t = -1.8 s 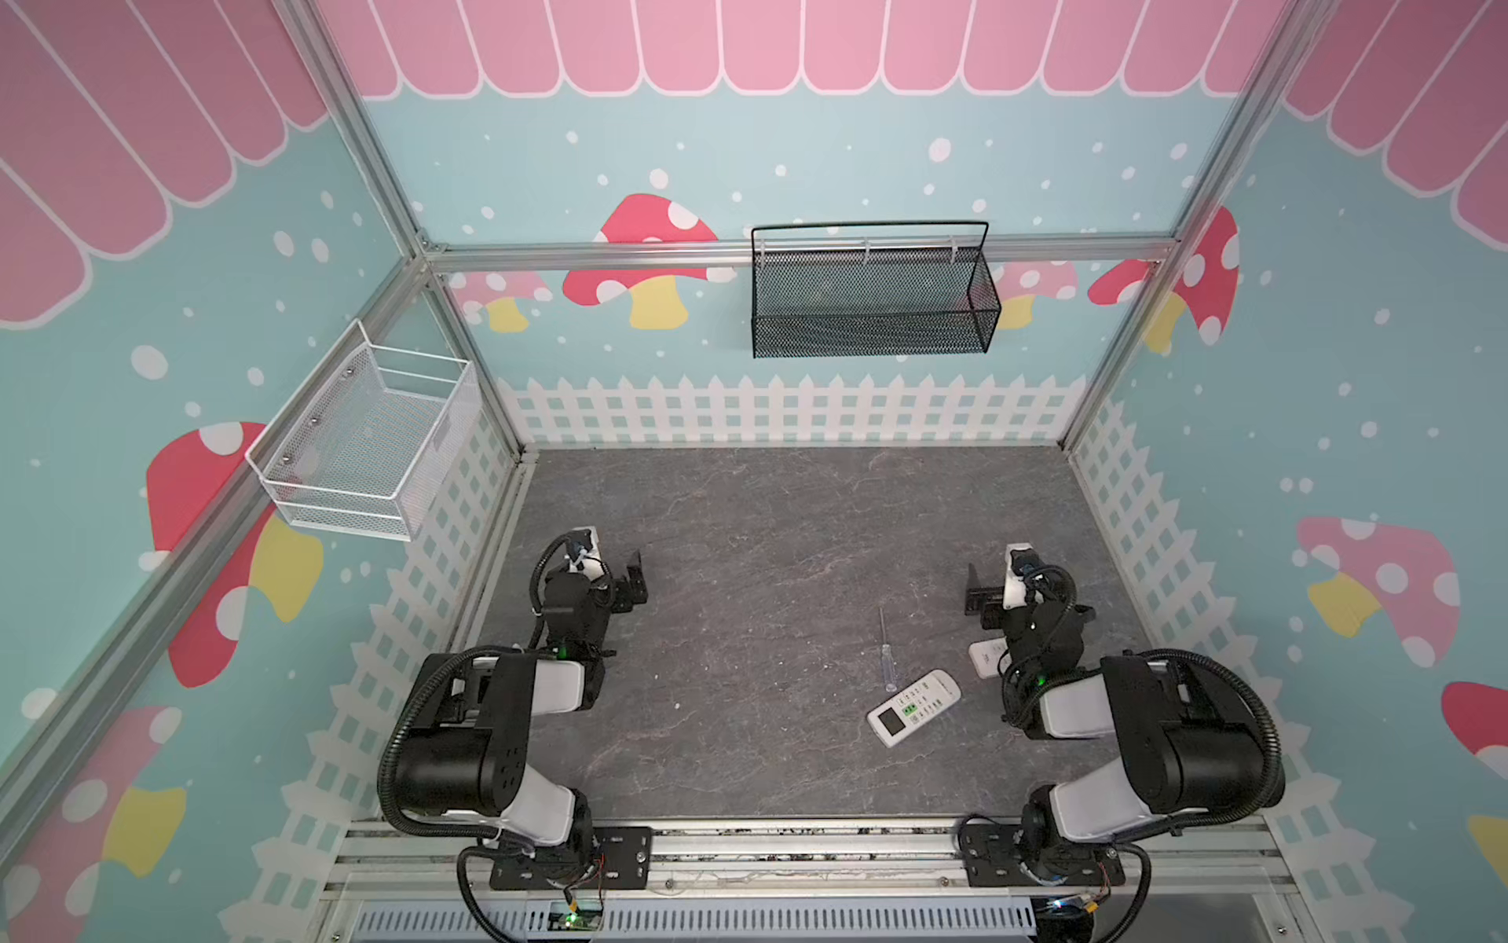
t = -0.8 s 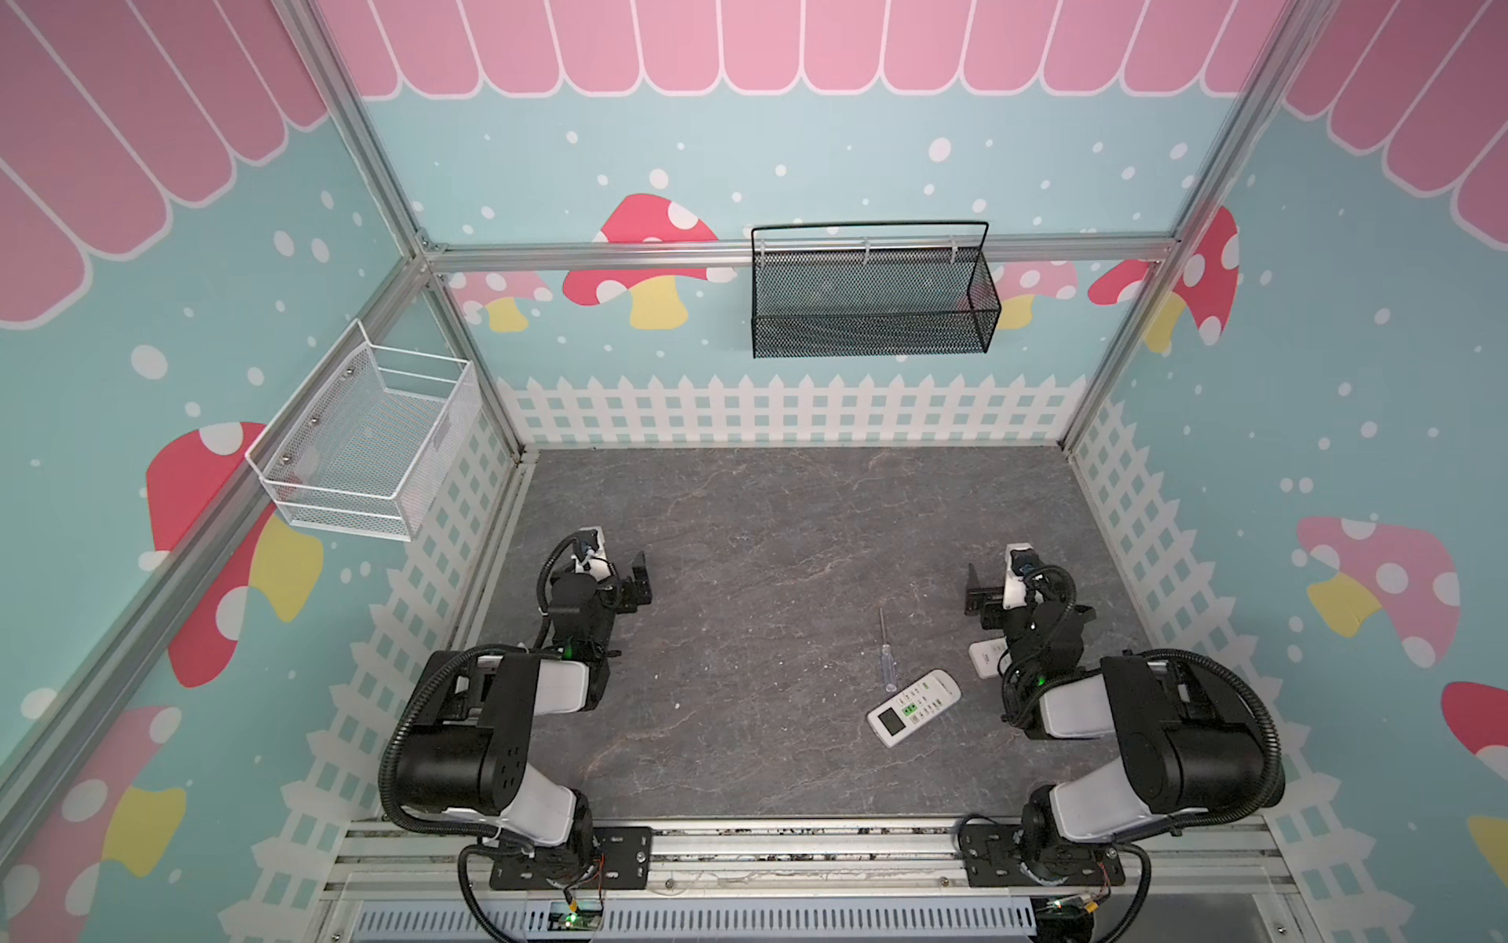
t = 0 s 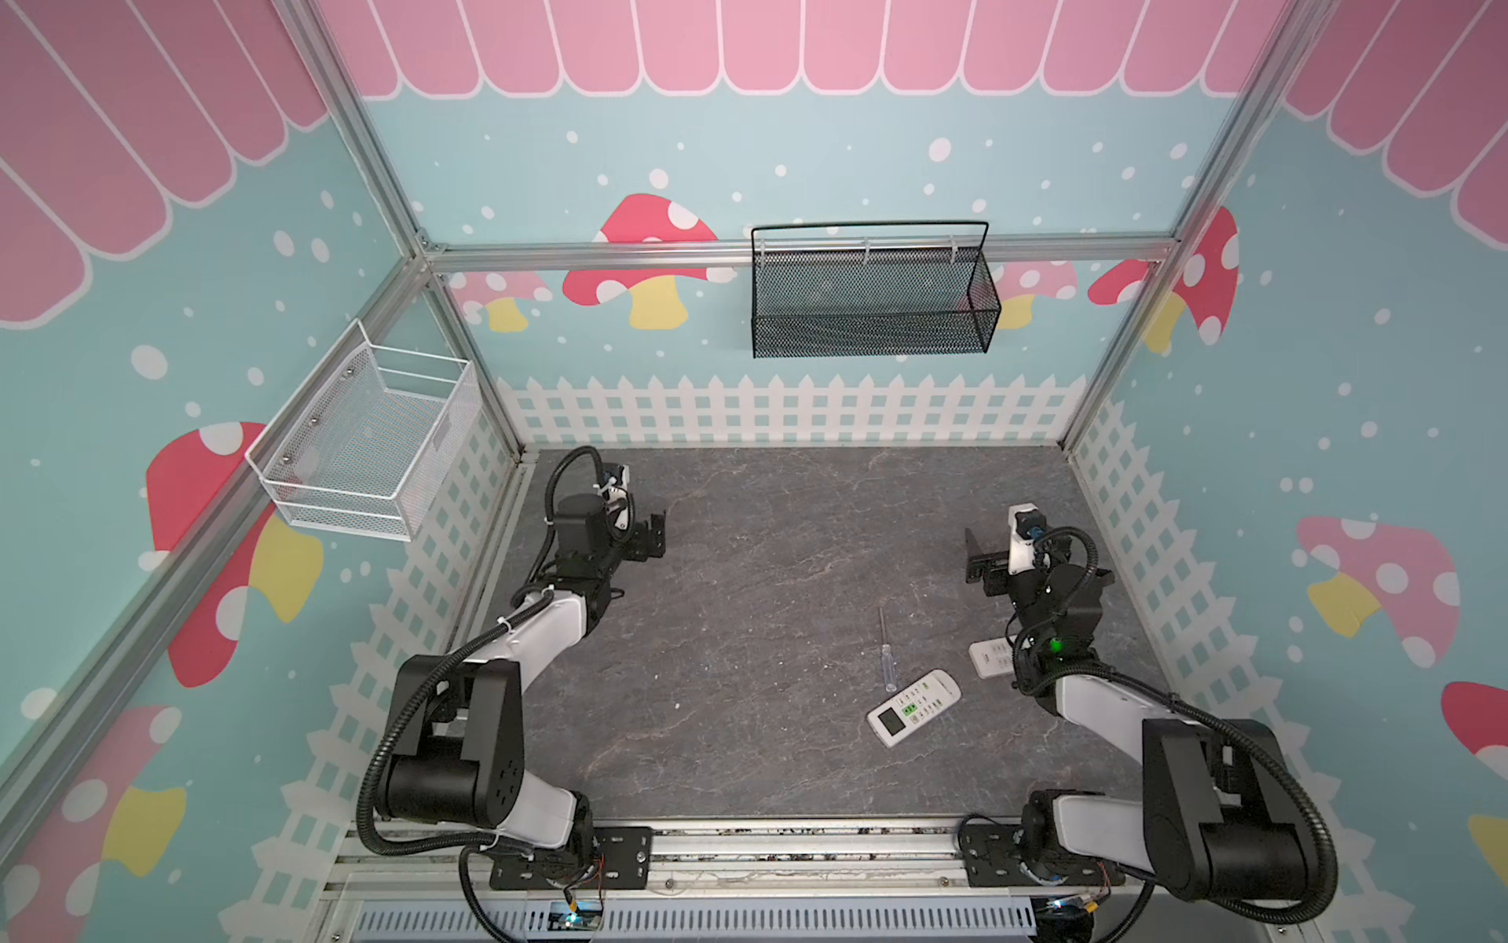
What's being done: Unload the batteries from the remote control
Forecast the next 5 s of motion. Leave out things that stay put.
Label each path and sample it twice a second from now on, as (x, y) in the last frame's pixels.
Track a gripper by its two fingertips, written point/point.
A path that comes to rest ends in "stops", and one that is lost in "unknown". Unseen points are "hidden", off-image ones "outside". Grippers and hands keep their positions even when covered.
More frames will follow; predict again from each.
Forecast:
white remote control with green buttons: (914, 707) (914, 707) (914, 707) (914, 707) (914, 707) (914, 707) (915, 711) (918, 719) (910, 709) (873, 655) (825, 582)
robot's left gripper: (606, 507)/(663, 513) (646, 529)/(700, 536) (642, 545)/(697, 555) (633, 539)/(688, 548) (633, 542)/(688, 550) (638, 543)/(692, 552) (639, 543)/(693, 552) (642, 544)/(696, 554) (653, 500)/(706, 523) (682, 415)/(721, 486) (729, 469)/(728, 553)
robot's right gripper: (968, 531)/(1031, 521) (915, 544)/(962, 496) (880, 594)/(896, 536) (884, 648)/(888, 588) (929, 714)/(923, 648) (933, 733)/(921, 669) (923, 737)/(910, 683) (920, 737)/(912, 698) (915, 738)/(908, 700) (864, 669)/(861, 631) (815, 600)/(814, 565)

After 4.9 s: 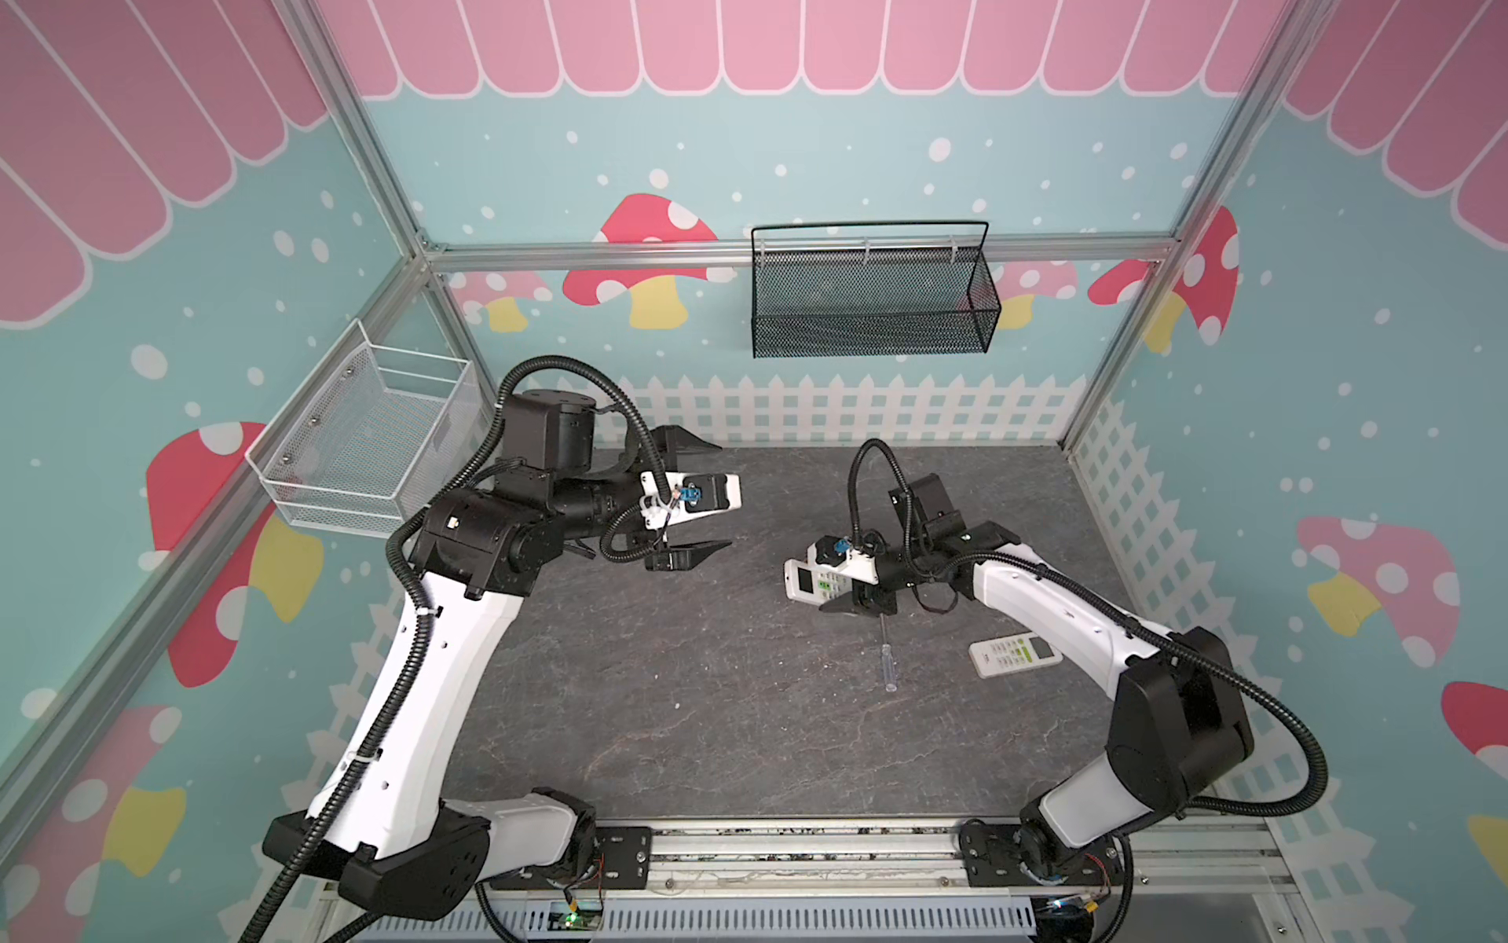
white remote control with green buttons: (829, 582) (806, 581) (785, 581) (779, 587) (772, 587) (757, 582) (736, 571) (720, 562) stops
robot's left gripper: (719, 453)/(726, 538) (754, 527)/(725, 592) (767, 561)/(735, 599) (768, 571)/(752, 588) (766, 583)/(759, 590) (741, 582)/(737, 591) (730, 577)/(735, 586) (704, 582)/(711, 583) stops
robot's right gripper: (822, 608)/(821, 572) (790, 580)/(784, 547) (780, 596)/(771, 563) (775, 604)/(765, 571) (781, 610)/(771, 577) (841, 582)/(850, 537) (849, 535)/(889, 499) (801, 564)/(828, 544) (769, 562)/(786, 551) (757, 565)/(766, 558) (752, 560)/(757, 556)

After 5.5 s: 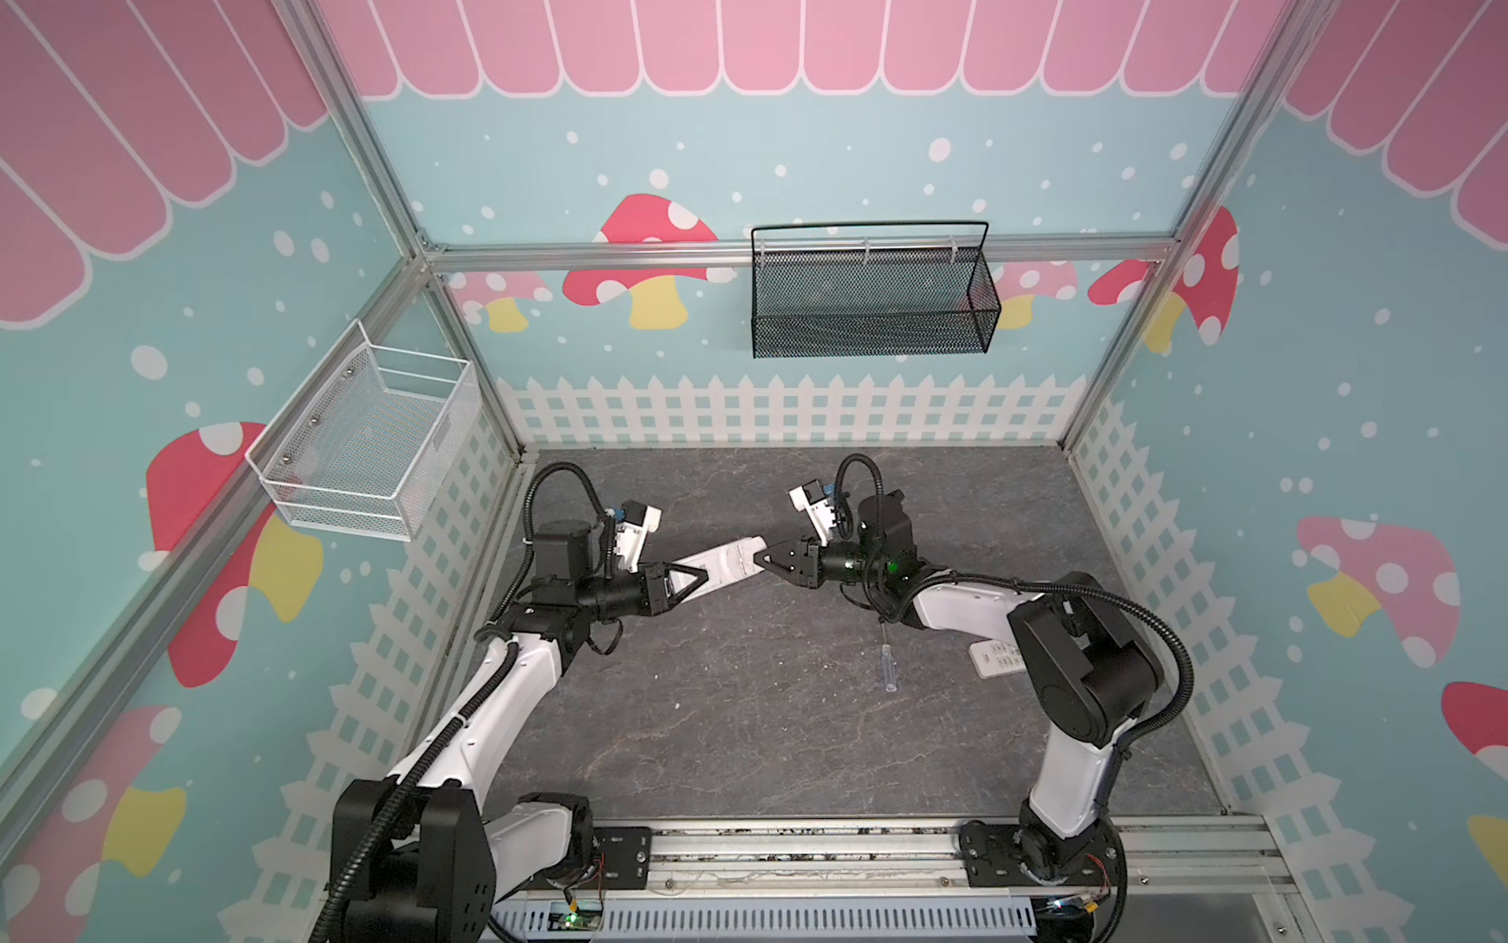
white remote control with green buttons: (719, 566) (716, 568) (716, 568) (726, 576) (740, 598) (756, 620) (765, 630) stops
small white battery cover: (754, 554) (752, 556) (752, 556) (787, 556) (879, 548) hidden hidden hidden (976, 589) stops
robot's left gripper: (701, 577)/(706, 576) (699, 579)/(704, 578) (699, 579)/(704, 578) (708, 582)/(713, 581) (736, 606)/(741, 605) (756, 625)/(761, 623) (747, 637)/(763, 631) (709, 626)/(747, 617) (662, 584)/(714, 587) (634, 571)/(688, 572) (630, 568)/(684, 570)
robot's right gripper: (755, 557)/(759, 554) (753, 561)/(756, 559) (753, 562)/(754, 560) (774, 570)/(775, 569) (875, 538)/(878, 537) (962, 571)/(966, 571) (969, 584)/(974, 584) (957, 586)/(973, 586) (899, 622)/(920, 622) (883, 671)/(903, 671) (886, 681)/(903, 681)

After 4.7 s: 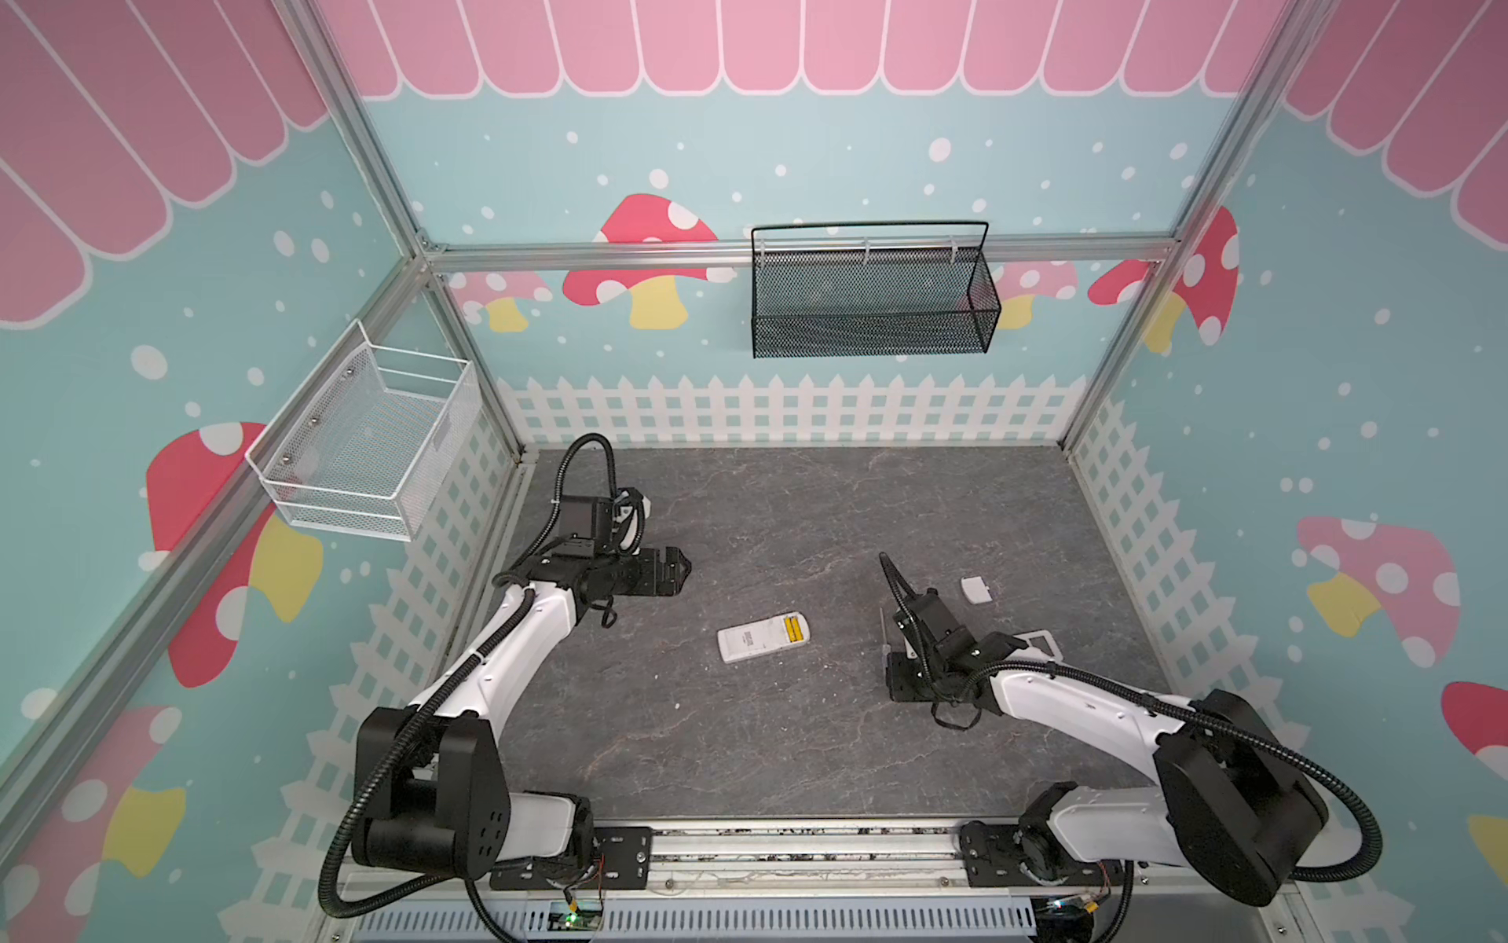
clear-handled screwdriver: (886, 651) (884, 648) (882, 631) (862, 605) (831, 573) (830, 560) (824, 562) (818, 558) (789, 544) (745, 507) (750, 490)
robot's left gripper: (634, 566)/(687, 567) (624, 566)/(679, 567) (614, 556)/(669, 557) (639, 462)/(692, 481) (749, 492)/(777, 528) (778, 538)/(806, 558) (802, 543)/(818, 548) (808, 557)/(809, 557) (772, 541)/(773, 541) (721, 508)/(722, 507) (723, 495)/(724, 494)
robot's right gripper: (888, 680)/(906, 681) (884, 678)/(900, 678) (888, 667)/(897, 666) (871, 595)/(879, 591) (849, 592)/(853, 583) (849, 582)/(854, 572) (843, 581)/(848, 571) (842, 578)/(847, 568) (845, 586)/(874, 546) (835, 557)/(886, 536) (817, 515)/(848, 513)

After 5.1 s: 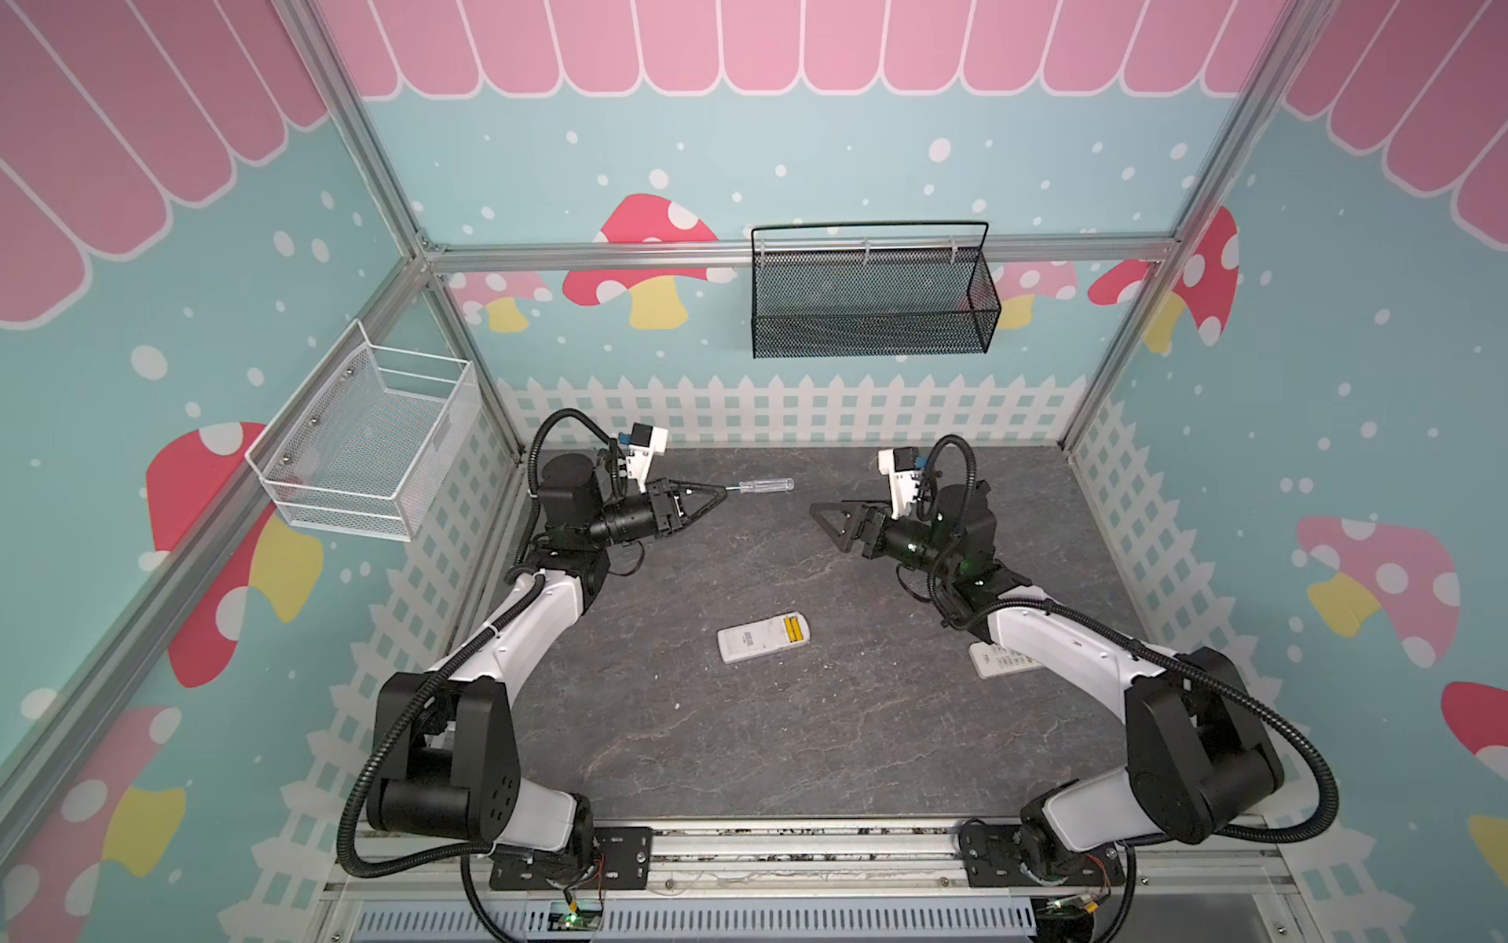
white remote control with green buttons: (763, 637) (763, 637) (763, 637) (763, 637) (763, 637) (763, 637) (763, 637) (763, 639) (765, 647) (760, 679) (761, 681)
clear-handled screwdriver: (752, 488) (773, 493) (794, 514) (816, 523) (843, 535) (876, 554) (907, 574) (909, 578) (908, 576) (889, 598) (844, 641)
robot's left gripper: (725, 494)/(725, 493) (747, 500)/(748, 500) (768, 516)/(768, 516) (764, 519)/(767, 518) (720, 516)/(745, 518) (724, 563)/(760, 600) (768, 594)/(787, 646) (777, 599)/(789, 652) (781, 627)/(785, 655) (765, 661)/(766, 708) (738, 666)/(742, 711)
robot's right gripper: (813, 507)/(840, 505) (790, 497)/(795, 494) (785, 510)/(784, 505) (785, 520)/(785, 519) (850, 525)/(852, 523) (885, 551)/(891, 547) (901, 579)/(907, 574) (900, 581)/(907, 575) (899, 580)/(905, 574) (884, 597)/(890, 590) (848, 646)/(850, 637)

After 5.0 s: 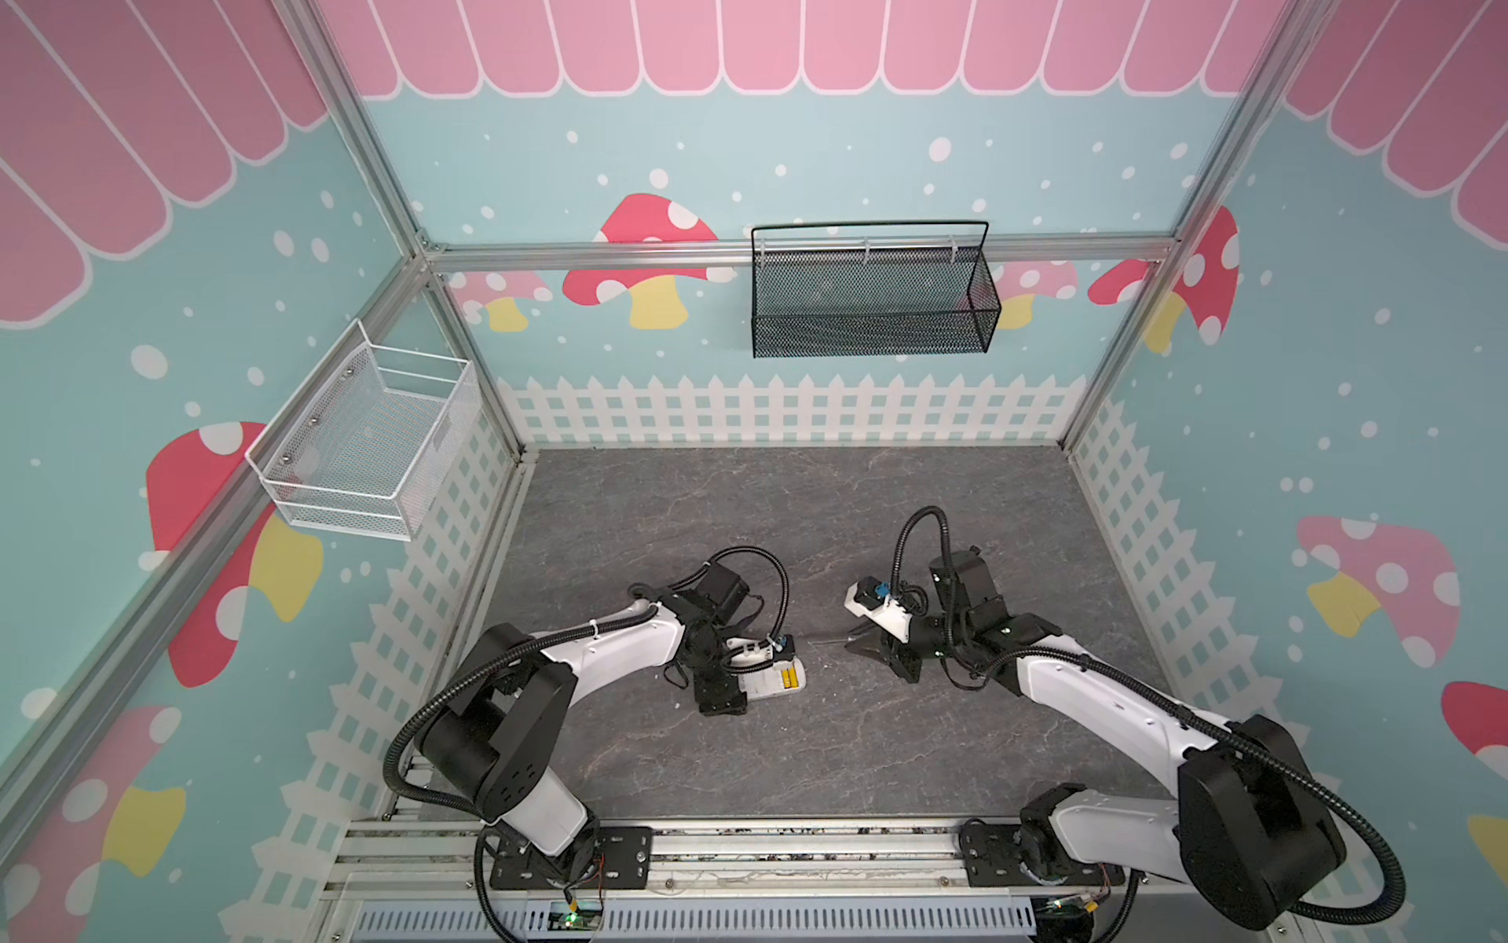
clear-handled screwdriver: (844, 641) (836, 667) (832, 665) (834, 665) (831, 655) (833, 658) (836, 665) (835, 666) (832, 669) (834, 681) (834, 684)
robot's right gripper: (848, 646)/(850, 637) (831, 675)/(831, 666) (824, 675)/(824, 666) (824, 679)/(824, 670) (820, 657)/(821, 648) (824, 666)/(824, 658) (829, 677)/(830, 668) stops

